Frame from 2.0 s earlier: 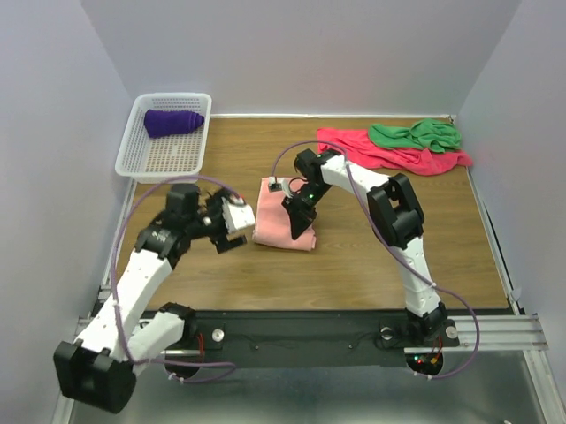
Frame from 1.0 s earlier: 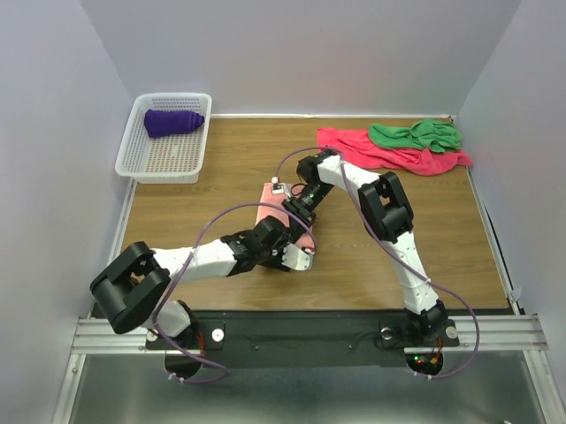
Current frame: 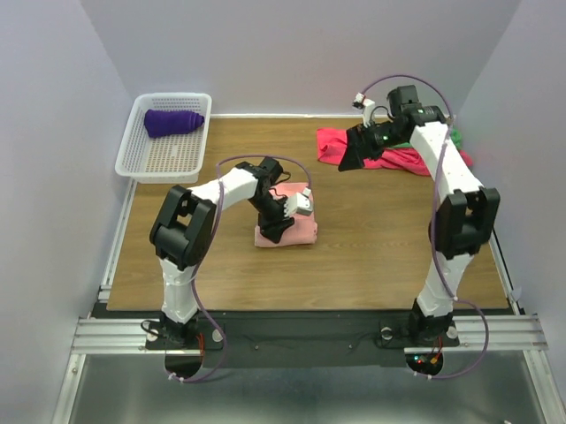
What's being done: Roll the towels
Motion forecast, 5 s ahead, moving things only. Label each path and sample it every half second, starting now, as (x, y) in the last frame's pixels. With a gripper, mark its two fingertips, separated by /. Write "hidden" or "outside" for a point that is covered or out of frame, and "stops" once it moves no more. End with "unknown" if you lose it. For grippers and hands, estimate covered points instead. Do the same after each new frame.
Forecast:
robot's left gripper: (279, 233)/(279, 243) (279, 233)/(280, 238) (279, 233)/(281, 238) (279, 233)/(281, 239) (269, 220)/(271, 231) (199, 150)/(214, 172) (241, 197)/(248, 227) (279, 220)/(275, 247) (285, 226)/(283, 235) (288, 232)/(286, 242) (290, 229)/(289, 238)
robot's right gripper: (337, 169)/(350, 160) (313, 230)/(321, 202) (299, 250)/(301, 220) (298, 246)/(299, 220) (297, 234)/(297, 225) (296, 231)/(297, 224) (295, 227)/(296, 223) (295, 233)/(296, 231) (297, 233)/(299, 229) (324, 173)/(333, 161) (352, 190)/(366, 166)

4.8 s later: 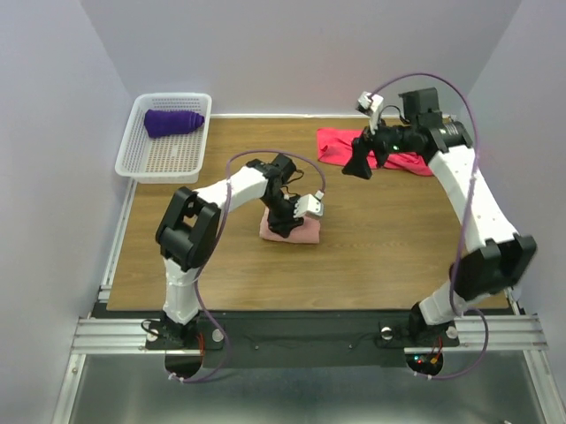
robot's left gripper: (289, 230)/(288, 239) (290, 228)/(289, 236) (290, 228)/(290, 234) (290, 228)/(290, 234) (289, 224)/(289, 233) (229, 179)/(237, 193) (231, 215)/(237, 244) (269, 221)/(266, 249) (282, 222)/(277, 248) (288, 214)/(284, 238) (290, 222)/(286, 239)
robot's right gripper: (343, 170)/(356, 149) (342, 233)/(351, 206) (306, 250)/(308, 220) (300, 248)/(303, 219) (302, 232)/(303, 222) (298, 236)/(299, 227) (297, 230)/(298, 225) (297, 234)/(297, 232) (296, 236)/(297, 235) (297, 237)/(297, 236) (301, 226)/(304, 222)

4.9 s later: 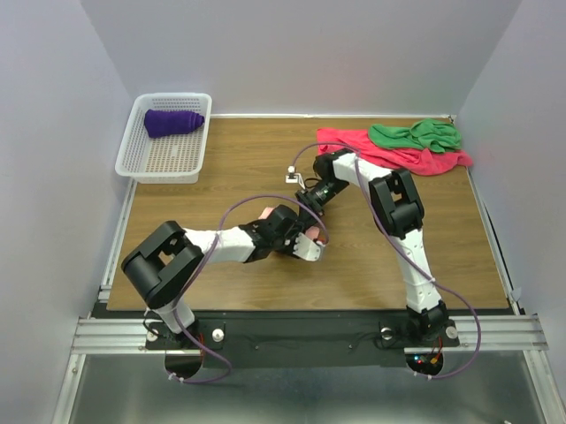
pink towel: (288, 225) (282, 223) (271, 214) (229, 168) (178, 124) (167, 121) (170, 132) (171, 137) stops
robot's left gripper: (290, 221)/(286, 238) (290, 223)/(286, 240) (272, 214)/(272, 228) (233, 154)/(238, 169) (153, 104)/(160, 118) (163, 112)/(168, 125) (171, 131)/(174, 143) (169, 132)/(172, 149) (162, 110)/(167, 137) (145, 76)/(161, 107) (169, 96)/(195, 116)
robot's right gripper: (299, 235)/(300, 232) (339, 184)/(346, 179) (352, 186)/(359, 181) (352, 189)/(360, 185) (352, 197)/(360, 193) (352, 202)/(361, 199) (353, 202)/(362, 199) (353, 202)/(362, 199) (353, 198)/(362, 195) (370, 156)/(387, 150) (398, 129)/(422, 124)

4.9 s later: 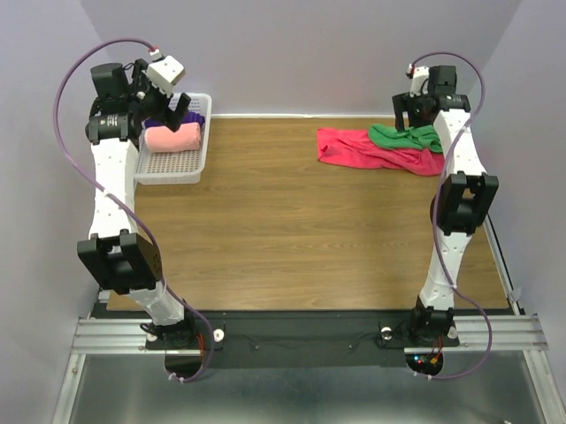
green towel: (417, 136) (417, 136) (417, 136) (417, 137) (432, 86) (412, 118) (364, 214) (349, 223) (350, 231) (358, 236) (362, 235)
robot's left gripper: (162, 89)/(188, 110) (178, 118)/(204, 136) (180, 124)/(206, 141) (181, 125)/(207, 141) (181, 121)/(207, 136) (178, 131)/(205, 151) (184, 162)/(207, 185) (187, 154)/(208, 182) (242, 210)/(252, 227) (295, 226)/(306, 234) (308, 237)/(316, 240)
robot's right gripper: (397, 126)/(421, 120) (399, 142)/(419, 139) (407, 129)/(427, 126) (421, 130)/(421, 130) (454, 50)/(454, 50) (422, 76)/(422, 76) (361, 190)/(361, 190) (354, 174)/(354, 174) (378, 219)/(378, 219) (376, 218)/(392, 208) (354, 200)/(368, 195)

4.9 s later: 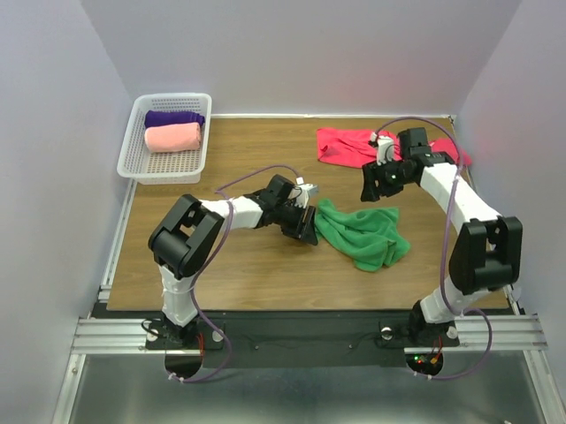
green towel: (363, 235) (362, 236) (361, 234) (358, 227) (333, 228) (305, 232) (298, 233) (298, 233) (306, 210) (302, 167) (313, 211)
robot's left gripper: (308, 239)/(317, 242) (297, 236)/(307, 239) (300, 232)/(310, 233) (310, 224)/(310, 224) (274, 187)/(274, 187) (216, 210)/(216, 210) (217, 215)/(217, 215) (220, 216)/(220, 216) (221, 198)/(221, 198) (211, 162)/(211, 162) (209, 184)/(209, 184)
robot's right gripper: (360, 199)/(374, 193) (322, 204)/(334, 200) (322, 206)/(322, 206) (345, 183)/(345, 183) (366, 173)/(366, 173) (332, 210)/(340, 206) (355, 194)/(364, 192) (329, 201)/(339, 198) (346, 195)/(346, 195) (420, 125)/(420, 125) (438, 137)/(438, 137)

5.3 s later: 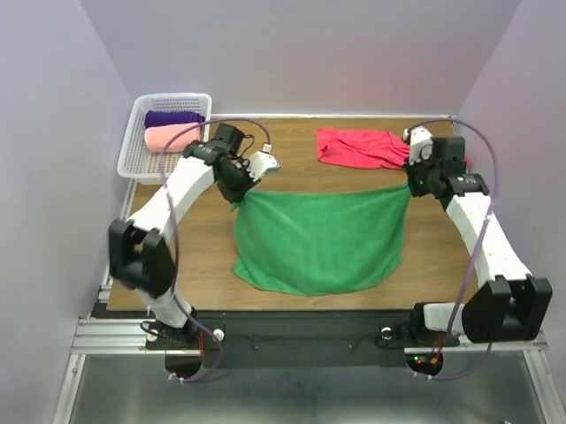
robot's left gripper: (240, 199)/(240, 199) (248, 184)/(254, 193) (213, 201)/(219, 213) (229, 262)/(229, 271) (243, 253)/(243, 262) (241, 254)/(241, 263) (242, 253)/(241, 262) (236, 255)/(236, 264) (223, 246)/(224, 263) (223, 182)/(231, 194) (219, 182)/(228, 194)
robot's right gripper: (410, 183)/(410, 183) (393, 189)/(394, 188) (412, 196)/(422, 191) (396, 259)/(398, 256) (389, 255)/(392, 252) (393, 257)/(395, 254) (395, 260)/(397, 258) (410, 268)/(411, 266) (405, 244)/(411, 235) (397, 182)/(409, 174) (394, 196)/(403, 189)

